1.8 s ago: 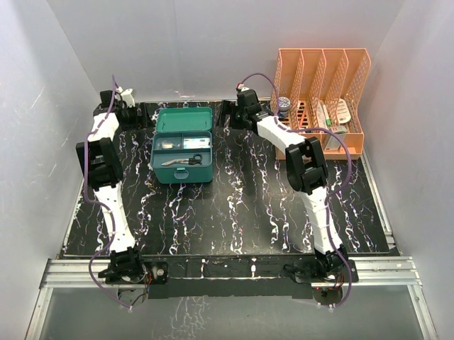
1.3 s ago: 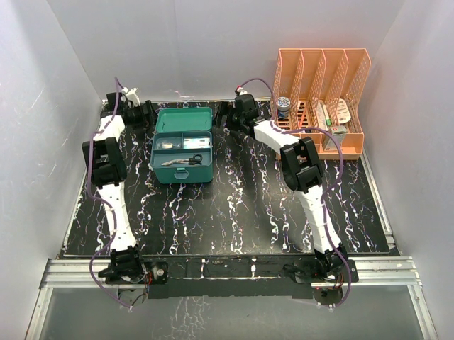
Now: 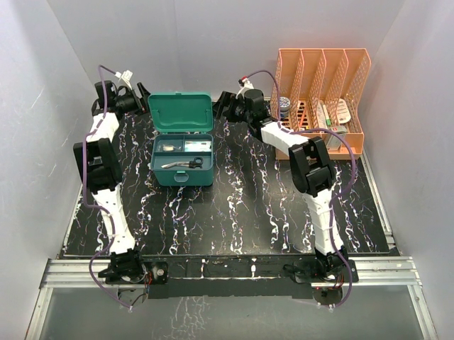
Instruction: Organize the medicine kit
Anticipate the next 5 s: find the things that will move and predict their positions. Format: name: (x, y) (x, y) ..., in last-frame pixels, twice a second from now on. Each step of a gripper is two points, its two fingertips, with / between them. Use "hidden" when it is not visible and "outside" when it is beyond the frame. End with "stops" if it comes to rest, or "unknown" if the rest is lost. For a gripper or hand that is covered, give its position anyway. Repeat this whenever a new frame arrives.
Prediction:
teal medicine kit box: (182, 140) (182, 147) (182, 154) (184, 160) (187, 162) (188, 161) (191, 157) (194, 153) (195, 151) stops
robot's left gripper: (158, 107)/(166, 103) (160, 114)/(167, 111) (160, 130)/(168, 129) (157, 143)/(166, 144) (159, 157)/(167, 159) (159, 161)/(167, 162) (164, 164)/(172, 165) (167, 165)/(175, 165) (167, 166)/(175, 166) (167, 162)/(176, 161) (167, 162)/(176, 161)
robot's right gripper: (207, 111)/(222, 114) (208, 110)/(224, 110) (215, 134)/(232, 133) (218, 146)/(237, 146) (205, 154)/(225, 153) (196, 141)/(213, 139) (189, 128)/(204, 125) (205, 122)/(224, 121) (233, 132)/(252, 136) (228, 148)/(241, 158) (222, 149)/(230, 159)

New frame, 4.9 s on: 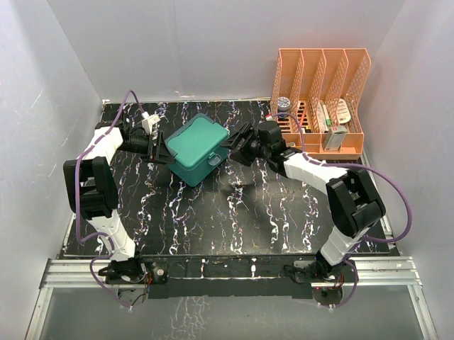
robot's left gripper: (167, 162)/(176, 161) (167, 163)/(177, 162) (167, 163)/(177, 162) (167, 163)/(177, 162) (167, 163)/(177, 162) (168, 164)/(177, 163) (168, 164)/(177, 163) (168, 164)/(177, 163) (168, 165)/(177, 164) (168, 165)/(177, 165) (157, 153)/(166, 153)
robot's right gripper: (221, 145)/(230, 155) (220, 152)/(227, 162) (217, 160)/(221, 166) (217, 161)/(218, 163) (218, 159)/(219, 162) (215, 155)/(217, 158) (213, 155)/(215, 157) stops

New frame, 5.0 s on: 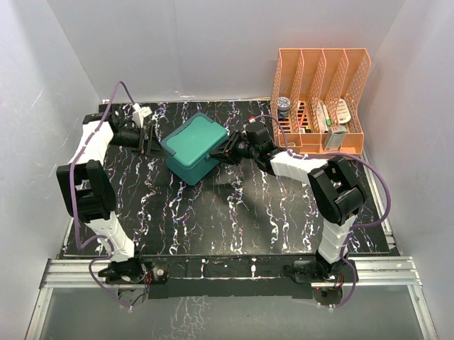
robot's left gripper: (158, 156)/(168, 156) (157, 129)/(168, 131) (176, 136)/(186, 139) (175, 137)/(186, 142) (175, 136)/(186, 141) (162, 115)/(177, 118) (144, 153)/(162, 155) (151, 169)/(169, 170) (152, 156)/(170, 158) (151, 152)/(169, 154) (149, 154)/(169, 155)
robot's right gripper: (210, 153)/(213, 155) (210, 153)/(212, 155) (209, 151)/(211, 154) (208, 150)/(210, 153) (208, 150)/(212, 155) (222, 125)/(232, 134) (234, 98)/(245, 105) (220, 126)/(231, 130) (226, 138)/(238, 142) (225, 148)/(238, 151) (226, 153)/(246, 159)

